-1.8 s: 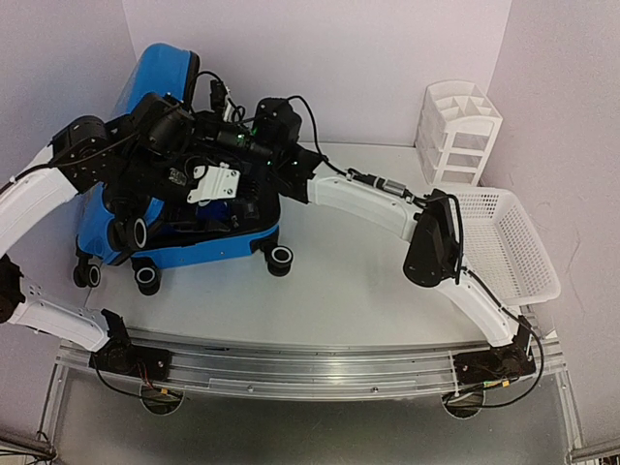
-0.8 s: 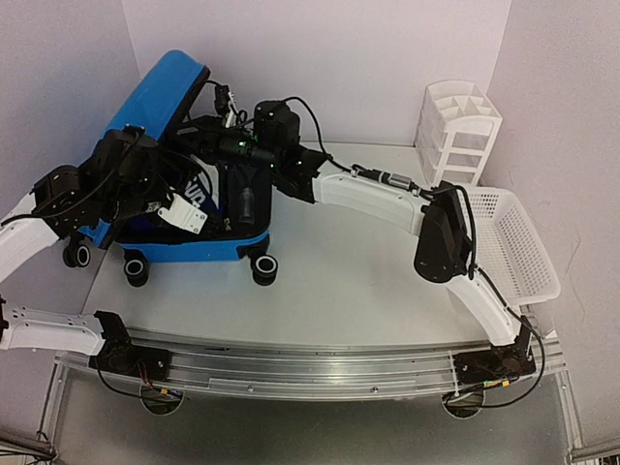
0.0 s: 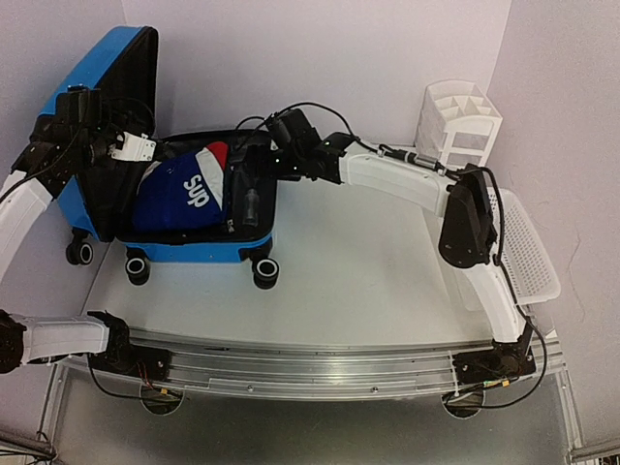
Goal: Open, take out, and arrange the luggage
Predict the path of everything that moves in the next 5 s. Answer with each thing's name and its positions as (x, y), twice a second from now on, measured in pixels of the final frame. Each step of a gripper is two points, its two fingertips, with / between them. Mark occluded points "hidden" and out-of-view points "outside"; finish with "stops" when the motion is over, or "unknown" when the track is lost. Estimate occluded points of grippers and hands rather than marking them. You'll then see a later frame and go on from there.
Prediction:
white plastic basket: (494, 247) (494, 247) (494, 247) (494, 247) (494, 247) (494, 247) (496, 249) (466, 245) (410, 230) (391, 223) (384, 223)
blue Sup jacket: (183, 190) (187, 190) (194, 192) (201, 193) stops
left gripper: (93, 172)/(99, 174) (75, 148)/(80, 150) (83, 140)/(89, 142) (91, 132)/(97, 133) (108, 142)/(115, 143) (151, 157)/(144, 163) (185, 169)/(160, 184) (185, 172)/(158, 195) (182, 171)/(157, 199) (184, 175)/(158, 201) (181, 180)/(158, 202)
right gripper: (242, 155)/(244, 171) (268, 201)/(275, 207) (277, 205)/(285, 211) (286, 209)/(295, 214) (326, 178)/(333, 183) (393, 187)/(403, 189) (435, 227)/(448, 225) (406, 229)/(415, 227) (349, 214)/(358, 213) (332, 205)/(341, 205) (293, 169)/(301, 176)

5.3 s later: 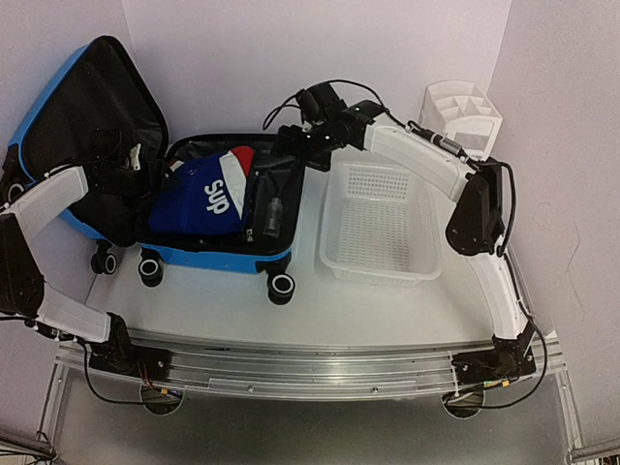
left gripper: (179, 182)/(158, 203) (179, 181)/(158, 202) (186, 189)/(167, 204) (187, 194)/(178, 201) (187, 188)/(182, 192) (187, 176)/(182, 180) (187, 174)/(182, 178) (188, 188)/(183, 192) stops
right gripper: (272, 149)/(279, 161) (230, 188)/(248, 206) (225, 191)/(246, 209) (228, 194)/(240, 205) (230, 194)/(236, 199) (229, 191)/(233, 195) (229, 190)/(236, 196) (231, 201)/(243, 212) (225, 208)/(245, 222) (221, 206)/(242, 220) (217, 206)/(236, 218)

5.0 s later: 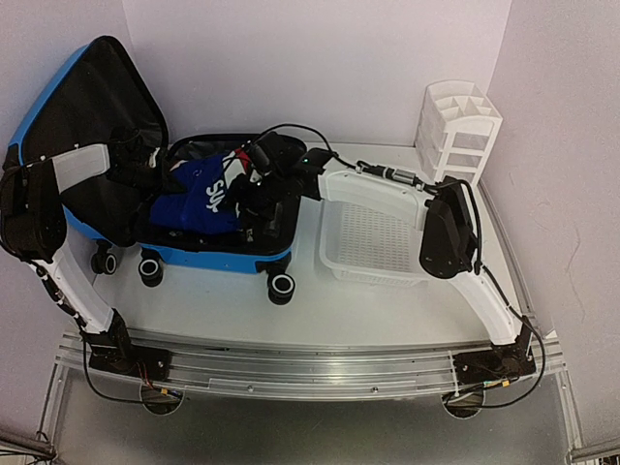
right gripper: (217, 206)/(236, 218) (218, 200)/(238, 213) (230, 207)/(246, 219) (226, 205)/(244, 218) (225, 204)/(243, 217) (227, 204)/(242, 215) (229, 204)/(240, 213) (224, 205)/(236, 213) (220, 206)/(232, 213) (212, 205)/(224, 212) (210, 205)/(221, 211)

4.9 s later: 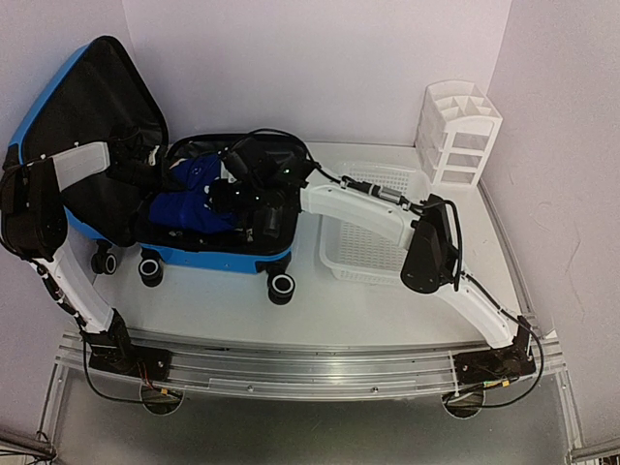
blue Sup jacket: (197, 193) (200, 193) (200, 193) (199, 178) (207, 163) (222, 162) (227, 181) (231, 192) (233, 191) (233, 175) (260, 151)
left gripper: (187, 188)/(182, 192) (187, 188)/(182, 192) (187, 191)/(182, 195) (187, 171)/(182, 175) (195, 155)/(190, 159) (208, 153)/(203, 157) (212, 183)/(207, 187) (216, 201)/(210, 205) (218, 201)/(212, 205) (217, 178)/(211, 182) (244, 150)/(238, 154)
right gripper: (208, 205)/(220, 212) (219, 201)/(226, 206) (222, 201)/(228, 204) (221, 179)/(227, 183) (227, 152)/(233, 157) (247, 151)/(253, 156) (251, 174)/(257, 178) (254, 187)/(259, 191) (253, 184)/(259, 188) (255, 170)/(261, 173) (283, 146)/(289, 151)

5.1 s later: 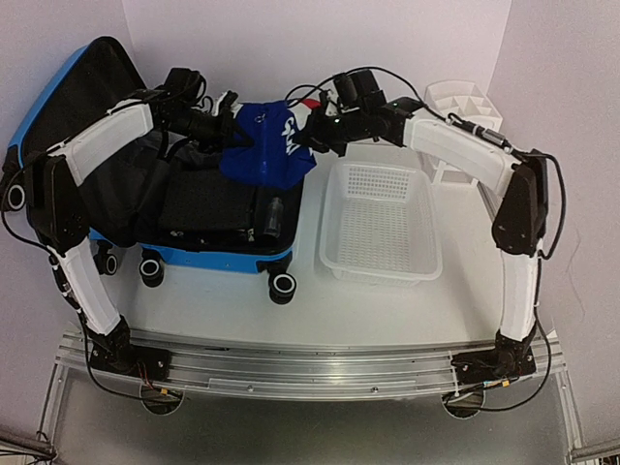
white plastic basket: (380, 223) (380, 223) (378, 224) (376, 224) (368, 225) (363, 224) (362, 223) (358, 219) (359, 219) (364, 215) (376, 211)
blue Sup jacket: (269, 143) (366, 179) (375, 212) (379, 220) (376, 225) (369, 224) (367, 223) (362, 219) (362, 218) (363, 214) (372, 209)
left gripper: (254, 142)/(248, 146) (350, 179)/(344, 182) (360, 209)/(355, 212) (366, 217)/(358, 220) (367, 220)/(353, 222) (366, 196)/(354, 199) (359, 202)/(347, 210) (341, 192)/(334, 197) (331, 156)/(325, 160) (214, 170)/(201, 172) (184, 190)/(165, 203)
right gripper: (294, 139)/(299, 144) (391, 171)/(397, 176) (397, 209)/(403, 212) (400, 218)/(408, 221) (408, 210)/(421, 214) (408, 191)/(416, 193) (399, 209)/(406, 209) (396, 211)/(403, 210) (393, 209)/(401, 209) (392, 226)/(401, 226) (383, 188)/(401, 189)

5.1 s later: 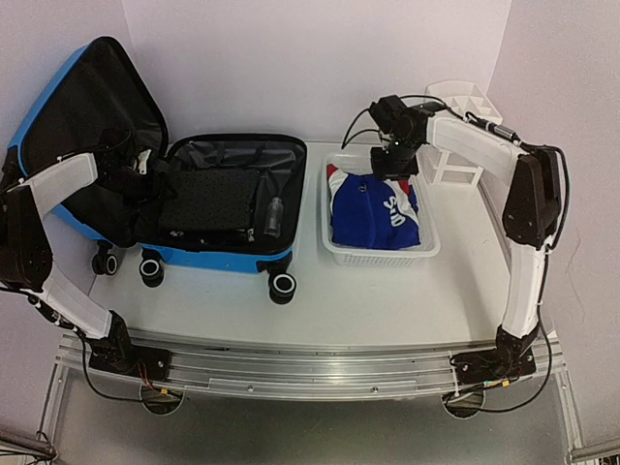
dark grey dotted garment: (209, 200) (209, 200) (209, 200) (209, 199) (211, 195) (216, 190) (222, 185) (230, 168) stops
left gripper: (178, 194)/(158, 209) (181, 195)/(159, 213) (186, 200)/(169, 211) (188, 201)/(178, 206) (189, 192)/(184, 196) (196, 177)/(191, 181) (204, 163)/(200, 167) (218, 139)/(213, 144) stops
right gripper: (382, 180)/(401, 181) (252, 147)/(265, 158) (240, 185)/(256, 196) (238, 202)/(254, 214) (236, 201)/(253, 213) (234, 198)/(253, 214) (232, 198)/(256, 217) (242, 186)/(263, 204) (244, 194)/(260, 209) (244, 197)/(257, 208) (244, 198)/(253, 206)

